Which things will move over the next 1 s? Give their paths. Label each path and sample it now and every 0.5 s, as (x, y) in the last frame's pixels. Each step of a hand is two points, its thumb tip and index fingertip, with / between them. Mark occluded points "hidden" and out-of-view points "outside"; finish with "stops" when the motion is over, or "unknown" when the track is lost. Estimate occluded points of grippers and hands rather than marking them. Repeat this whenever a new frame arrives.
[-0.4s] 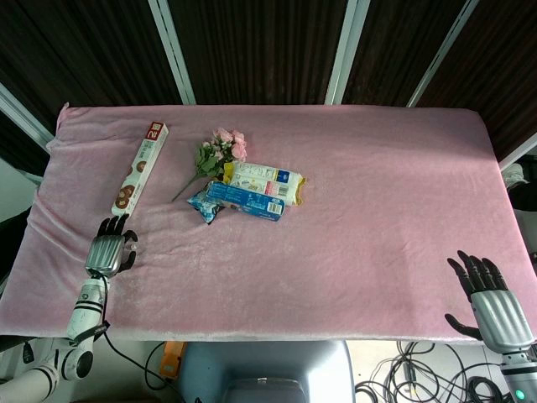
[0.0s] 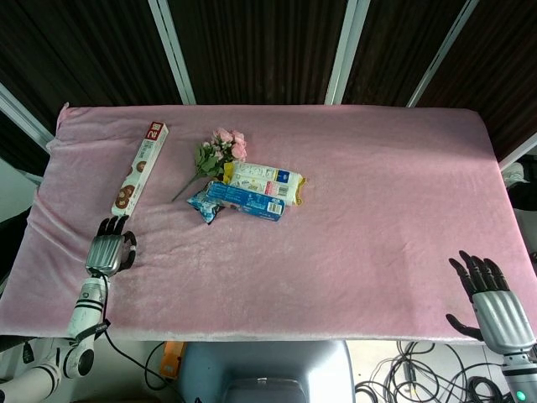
left robot hand: (133, 250)/(134, 244) (135, 248)/(136, 242) (149, 261)/(153, 250)

